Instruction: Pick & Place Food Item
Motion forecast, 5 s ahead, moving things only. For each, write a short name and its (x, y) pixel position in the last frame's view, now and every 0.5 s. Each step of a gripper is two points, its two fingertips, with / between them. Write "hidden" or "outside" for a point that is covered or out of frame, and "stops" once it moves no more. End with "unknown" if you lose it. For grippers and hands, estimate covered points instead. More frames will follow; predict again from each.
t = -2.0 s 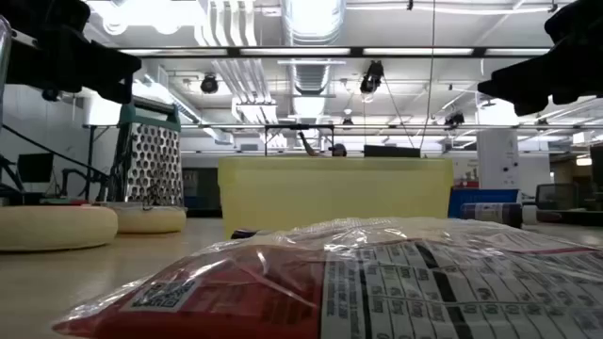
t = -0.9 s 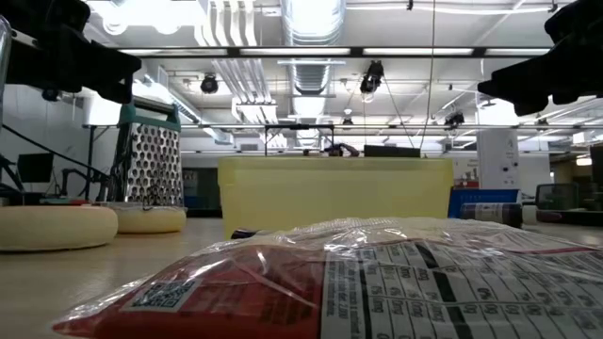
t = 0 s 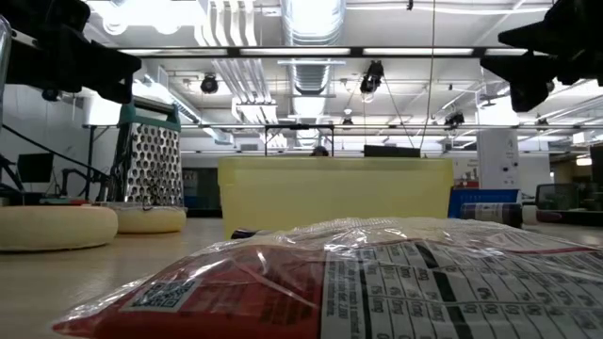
small whitish item: hidden hidden hidden hidden hidden hidden hidden hidden hidden (584, 137) (542, 124)
robot's right gripper: (497, 40)/(480, 62) (478, 13)/(465, 37) (478, 66)/(497, 84) (516, 58)/(548, 61) outside outside outside outside outside outside (517, 112)/(529, 114)

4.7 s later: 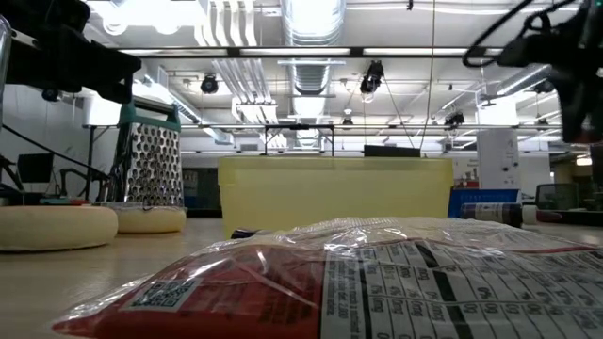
small whitish item: (584, 137) (514, 115) (477, 131) (465, 164) hidden hidden hidden hidden hidden hidden hidden
robot's right gripper: (572, 139)/(589, 140) (503, 112)/(514, 114) (455, 129)/(463, 131) (465, 177)/(474, 177) (477, 205)/(489, 204) (471, 200)/(490, 198) (458, 131)/(473, 135) (499, 158)/(507, 161) (514, 194)/(523, 196) (515, 207)/(525, 208) (519, 226)/(531, 227)

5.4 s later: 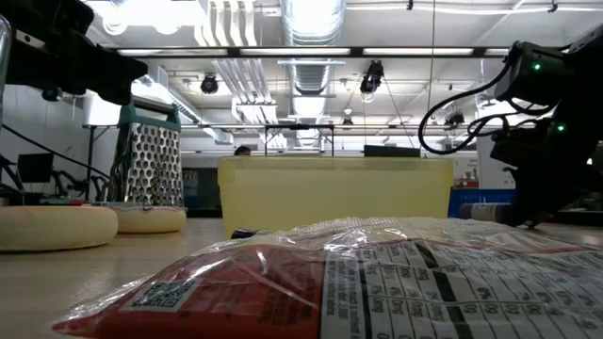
purple bottle with white cap: (501, 214) (500, 214) (487, 176) (473, 139) (469, 140) (472, 167) (475, 186) (476, 193) stops
robot's right gripper: (518, 225)/(530, 227) (518, 224)/(529, 226) (501, 204)/(511, 209) (469, 143)/(479, 148) (487, 139)/(501, 141) (480, 170)/(495, 171) (473, 193)/(488, 193) (473, 198)/(489, 197) (470, 196)/(490, 195) (469, 176)/(490, 177) (464, 164)/(484, 166)

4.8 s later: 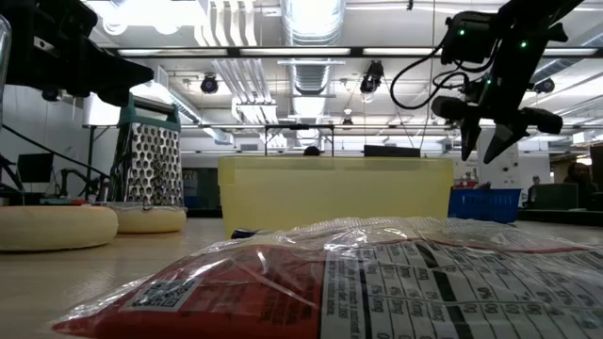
robot's right gripper: (464, 160)/(485, 163) (458, 169)/(480, 173) (459, 176)/(481, 178) (460, 182)/(480, 183) (457, 183)/(477, 182) (437, 158)/(455, 162) (385, 108)/(395, 122) (371, 94)/(375, 112) (320, 102)/(328, 118) (276, 103)/(296, 123) (248, 143)/(279, 161)

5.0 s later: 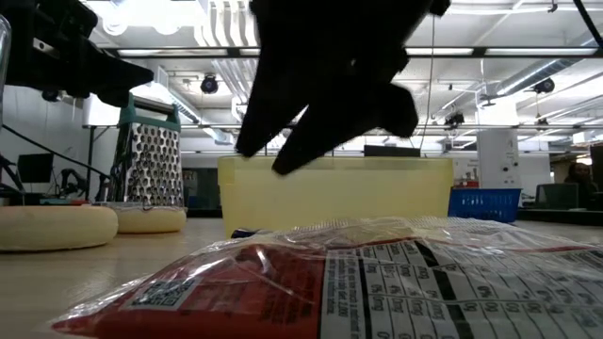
small dark blue bottle: (255, 236) (255, 236) (255, 236) (255, 236) (264, 236) (260, 236) (260, 236) (260, 236) (262, 235) (267, 234) (268, 219)
yellow plastic bin: (335, 197) (335, 197) (352, 196) (389, 196) (403, 196) (403, 196) (402, 196) stops
robot's right gripper: (248, 143)/(279, 161) (254, 179)/(285, 193) (236, 198)/(267, 213) (252, 212)/(281, 223) (254, 212)/(281, 223) (249, 211)/(273, 222) (260, 223)/(283, 232) (263, 226)/(285, 235) (272, 232)/(290, 239) (285, 237)/(297, 241) (281, 224)/(293, 228)

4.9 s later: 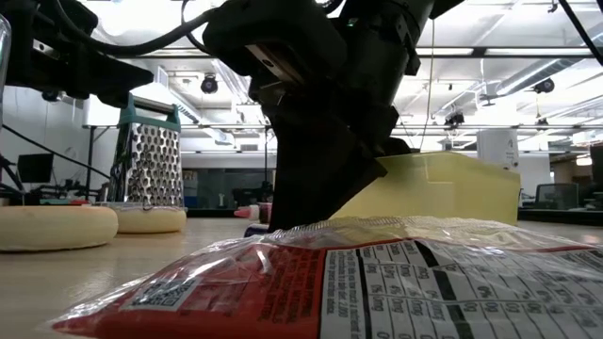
small dark blue bottle: (269, 234) (266, 162) (299, 133) (384, 167) (470, 201) (524, 222) (529, 222) stops
robot's right gripper: (283, 227)/(294, 231) (258, 179)/(269, 185) (315, 87)/(322, 91) (395, 77)/(402, 78) (472, 132)/(480, 131) (473, 146)/(480, 146) (464, 129)/(470, 130) (483, 122)/(490, 125) (521, 141)/(529, 142) (533, 154)/(554, 153) (528, 156)/(550, 156)

